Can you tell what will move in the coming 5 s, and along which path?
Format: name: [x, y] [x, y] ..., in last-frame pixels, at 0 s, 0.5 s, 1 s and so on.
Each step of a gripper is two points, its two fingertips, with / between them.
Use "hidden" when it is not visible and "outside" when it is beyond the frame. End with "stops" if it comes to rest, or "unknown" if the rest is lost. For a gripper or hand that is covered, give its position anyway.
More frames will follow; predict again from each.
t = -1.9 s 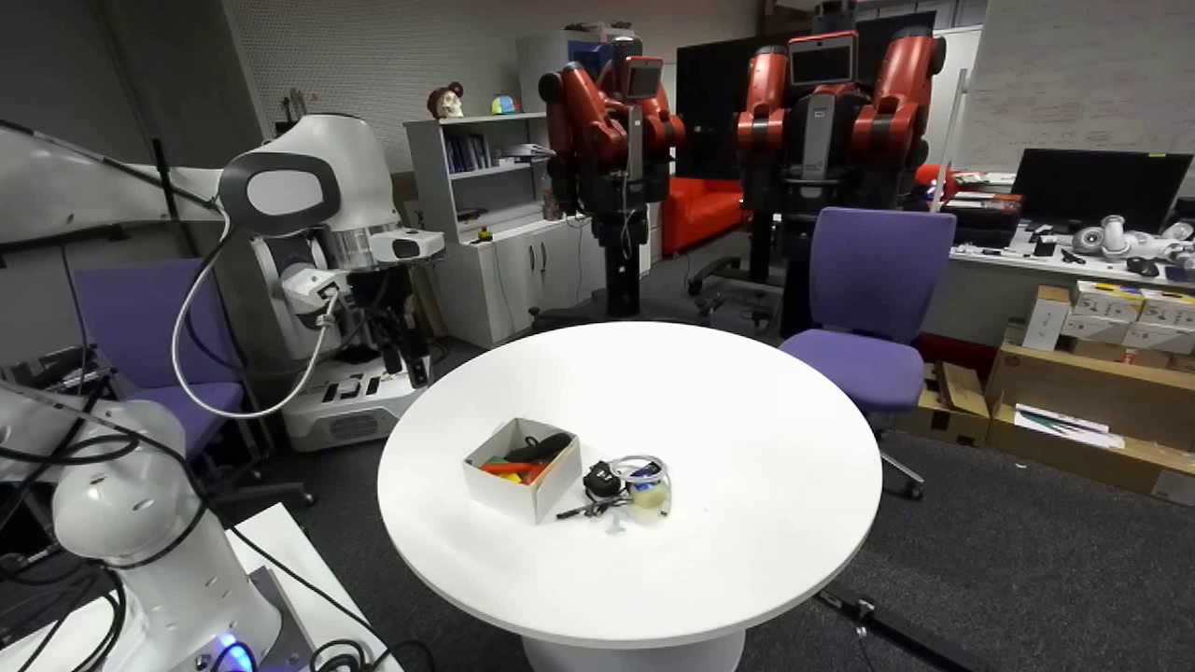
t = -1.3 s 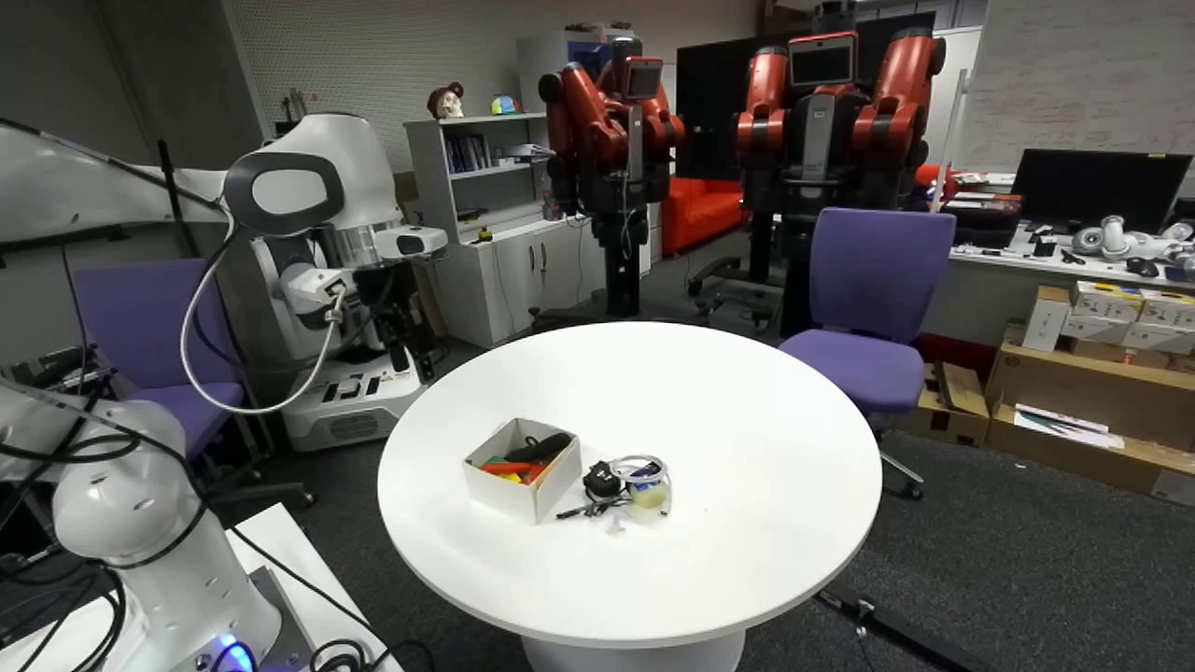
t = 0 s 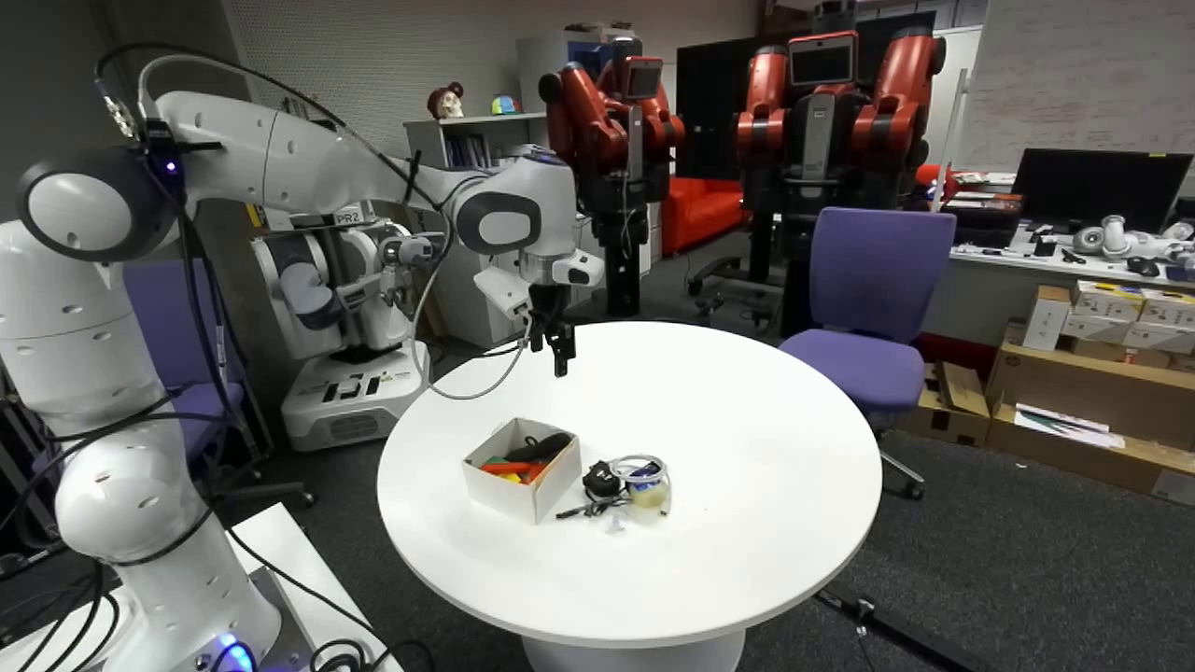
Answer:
gripper: [561, 376]/[538, 353] [568, 377]/[545, 355] [565, 383]/[549, 361] [585, 415]/[574, 392] [621, 443]/[618, 418] [624, 451]/[622, 426] [620, 456]/[619, 431] [617, 476]/[621, 452] [628, 486]/[633, 461] [626, 495]/[631, 470] [624, 496]/[629, 476]

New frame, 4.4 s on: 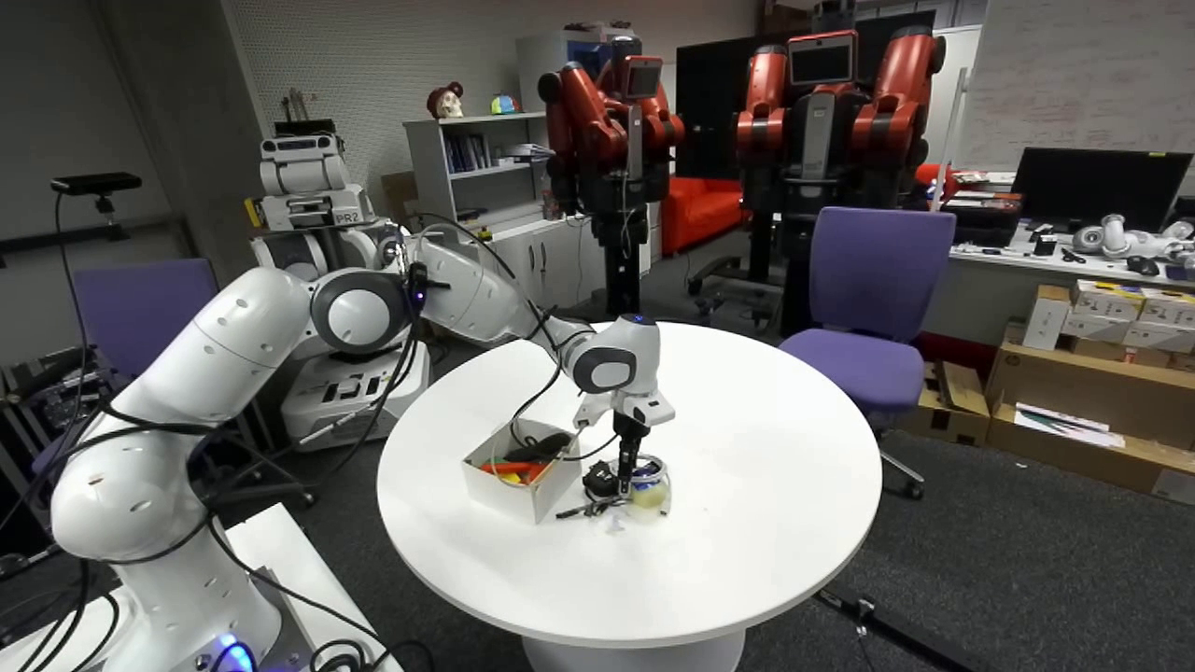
coiled white cable: [637, 476] [637, 476] [639, 475] [641, 473] [642, 466] [642, 450] [636, 432] [615, 420] [571, 417] [534, 430] [517, 442]
gripper: [626, 494]/[632, 469] [624, 495]/[629, 473] [627, 493]/[628, 484] [631, 489]/[632, 487] [636, 480]/[637, 478] [642, 470]/[642, 468] [639, 450]/[640, 448] [618, 441]/[618, 439] [572, 435]/[573, 433] [534, 449]/[534, 447] [519, 462]/[519, 460]

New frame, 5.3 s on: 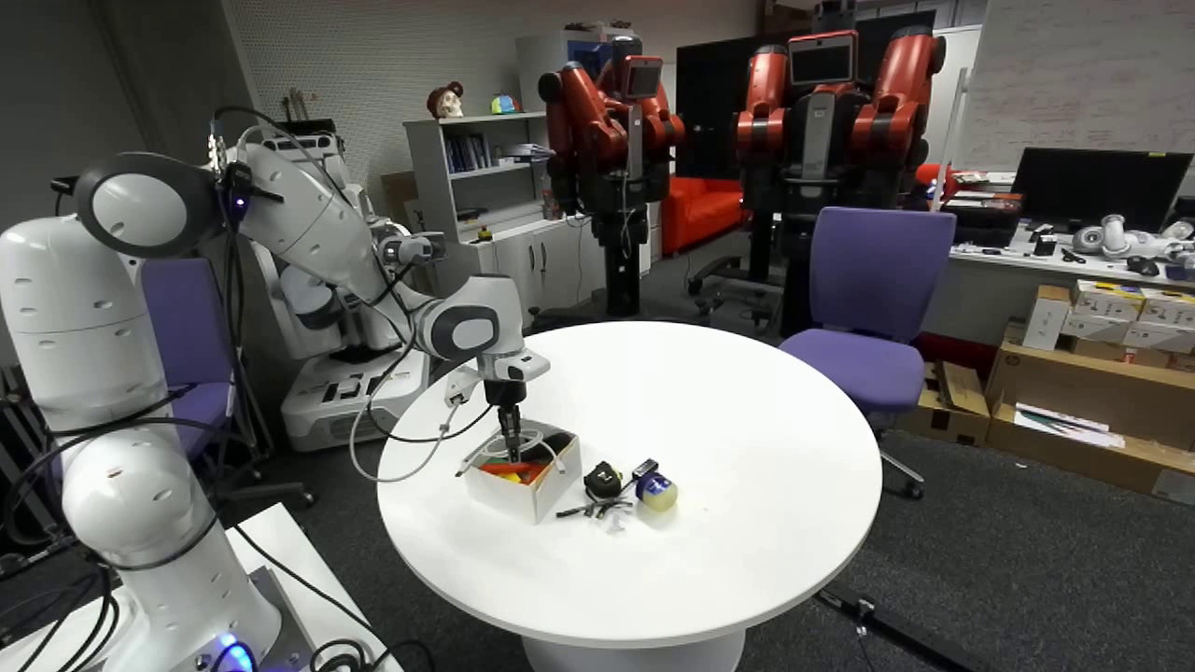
gripper: [517, 463]/[517, 461] [514, 457]/[513, 453] [522, 458]/[520, 441] [549, 457]/[546, 430] [567, 476]/[559, 446] [567, 478]/[559, 448] [566, 487]/[559, 457] [583, 485]/[577, 454] [612, 477]/[618, 446] [633, 484]/[652, 456] [640, 492]/[666, 467]

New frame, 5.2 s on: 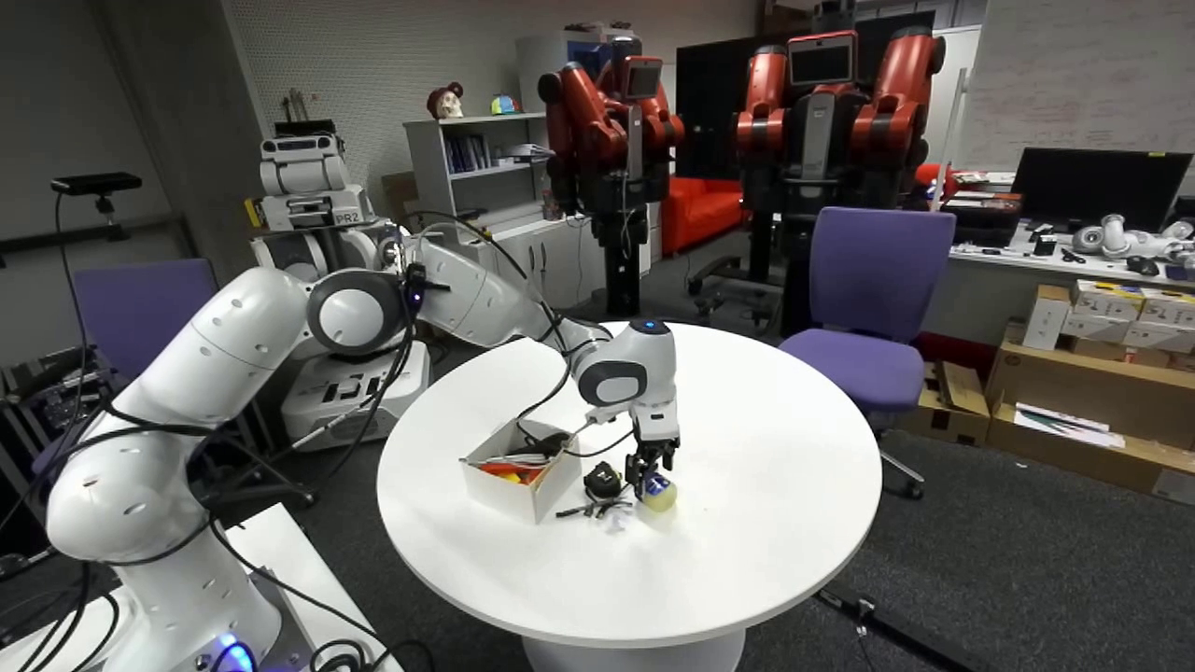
yellow jar with blue lid: [655, 491] [656, 490] [661, 476] [657, 458] [610, 432] [550, 430] [525, 439] [521, 454] stops
gripper: [642, 496]/[667, 471] [644, 504]/[668, 479] [649, 503]/[667, 483] [656, 474]/[668, 450] [607, 446]/[614, 423] [547, 444]/[550, 424] [523, 447]/[525, 428] [530, 447]/[532, 424] [564, 455]/[565, 427] [586, 471]/[587, 442] [602, 483]/[606, 455]

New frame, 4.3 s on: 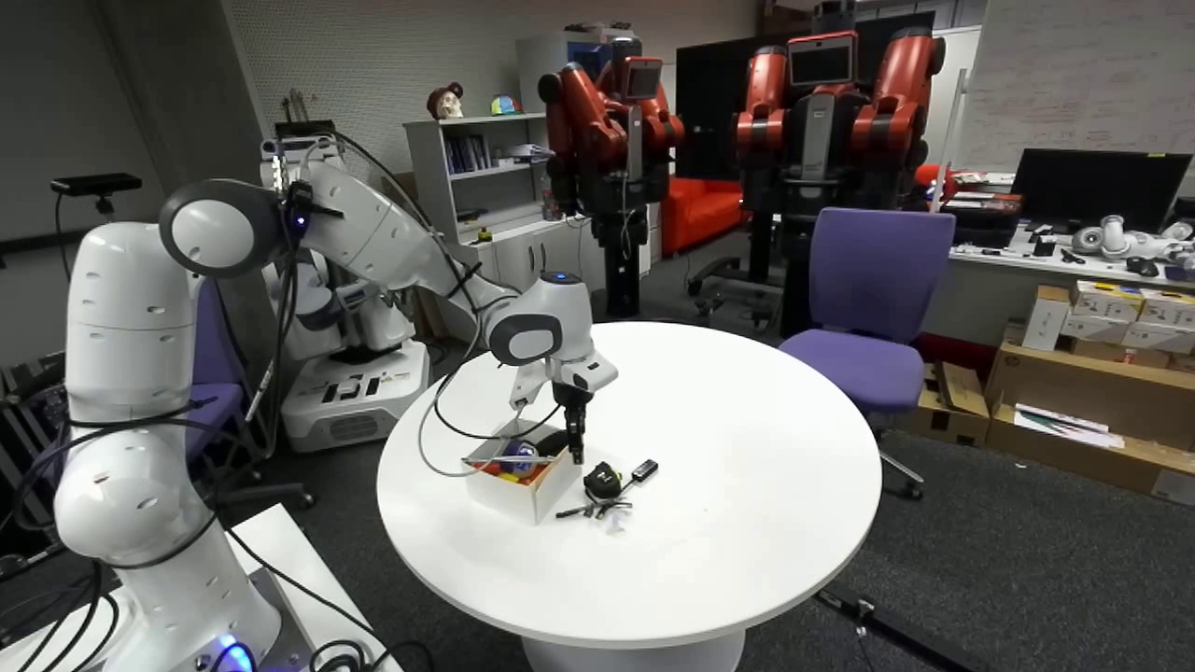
black tape measure: [601, 482] [601, 482] [601, 482] [601, 482] [601, 482] [601, 482] [609, 474] [589, 440] [547, 423] [513, 423] [507, 435]
gripper: [580, 463]/[581, 434] [597, 483]/[600, 454] [605, 482]/[612, 455] [601, 491]/[615, 464] [599, 492]/[617, 466] [597, 499]/[612, 476] [607, 491]/[620, 470] [594, 458]/[606, 435] [546, 439]/[555, 416] [515, 436]/[522, 414] [505, 444]/[514, 419]

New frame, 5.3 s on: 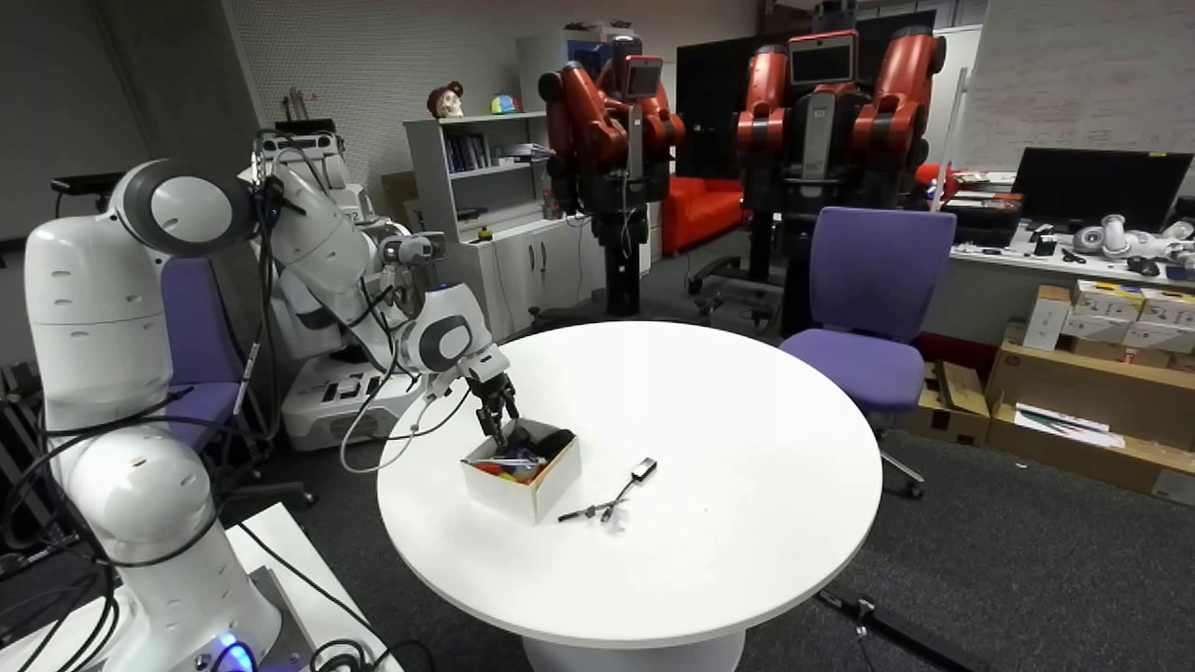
black adapter cable: [629, 487] [629, 487] [629, 487] [629, 487] [629, 487] [629, 486] [646, 499] [657, 503] [652, 489] [624, 491] [615, 499]
gripper: [506, 443]/[516, 418] [526, 447]/[535, 419] [571, 469]/[573, 439] [590, 497]/[591, 466] [598, 516]/[599, 484] [601, 522]/[602, 493] [604, 515]/[604, 504] [606, 509]/[606, 504] [603, 484]/[602, 479] [587, 445]/[587, 441] [568, 413]/[567, 409]

